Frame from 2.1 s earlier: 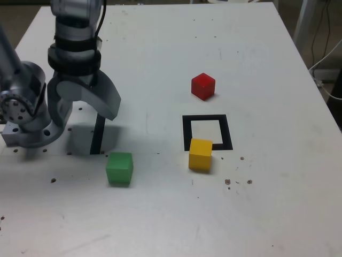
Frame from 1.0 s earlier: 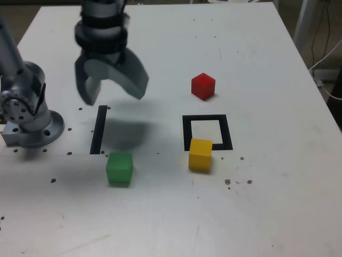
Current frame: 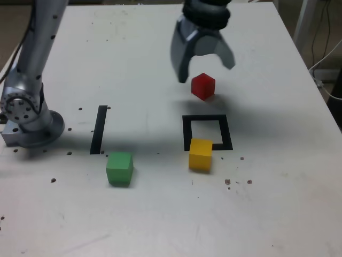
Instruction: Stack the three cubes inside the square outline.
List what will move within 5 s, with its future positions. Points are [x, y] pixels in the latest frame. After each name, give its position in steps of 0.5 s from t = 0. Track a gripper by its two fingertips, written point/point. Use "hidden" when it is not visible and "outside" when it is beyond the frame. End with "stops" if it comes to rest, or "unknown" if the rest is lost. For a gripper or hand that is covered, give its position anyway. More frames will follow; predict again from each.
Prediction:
red cube: [203, 86] [203, 86] [202, 87] [202, 87] [198, 91] [195, 93] [195, 92] [197, 91] [197, 91] [196, 91] [199, 97]
gripper: [224, 78]/[184, 76] [220, 86]/[186, 83] [212, 94]/[188, 92] [199, 99]/[191, 98] [201, 99]/[193, 98] [201, 108]/[191, 106] [224, 106]/[182, 98] [226, 108]/[184, 101] [216, 109]/[181, 102] [193, 101]/[184, 99] [192, 100]/[184, 98]

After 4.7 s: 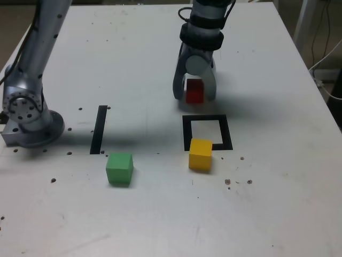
red cube: [195, 91] [201, 100] [208, 110] [208, 115] [207, 119] [206, 124] [206, 125] hidden hidden hidden hidden
yellow cube: [200, 155] [200, 155] [200, 155] [200, 155] [200, 155] [200, 155] [200, 155] [200, 155] [199, 155] [197, 155] [190, 126]
gripper: [193, 100]/[184, 98] [193, 100]/[184, 98] [209, 117]/[199, 115] [210, 131]/[200, 129] [236, 140]/[193, 131] [233, 131]/[188, 123] [233, 131]/[184, 123] [227, 161]/[179, 148] [197, 176]/[177, 169] [192, 173]/[183, 170] [186, 157]/[177, 154]

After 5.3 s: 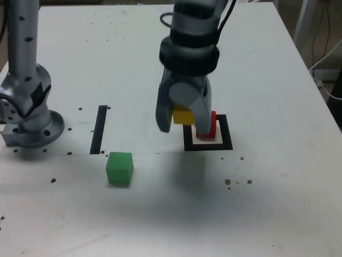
yellow cube: [185, 109] [199, 102] [206, 103] [208, 107] [209, 110] stops
gripper: [185, 128]/[175, 126] [204, 122]/[194, 120] [206, 121]/[196, 120] [211, 126]/[199, 124] [241, 132]/[194, 123] [232, 112]/[183, 107] [189, 110]/[137, 105] [141, 155]/[90, 141] [133, 182]/[87, 166] [120, 195]/[93, 184] [110, 190]/[96, 184]

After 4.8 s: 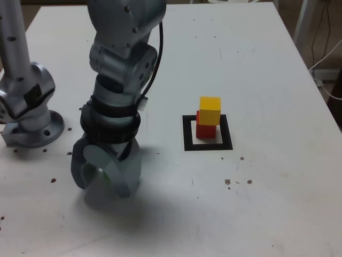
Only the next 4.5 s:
green cube: [116, 168] [112, 164] [129, 138] [163, 96] [199, 81] [204, 84] [205, 86] [206, 89] [209, 94] [209, 96]
gripper: [111, 191]/[95, 184] [110, 190]/[96, 184] [121, 158]/[106, 153] [165, 116]/[149, 112] [205, 105]/[189, 103] [208, 107]/[193, 103] [208, 109]/[193, 105] [210, 112]/[195, 108] [242, 123]/[192, 108] [240, 120]/[189, 106]

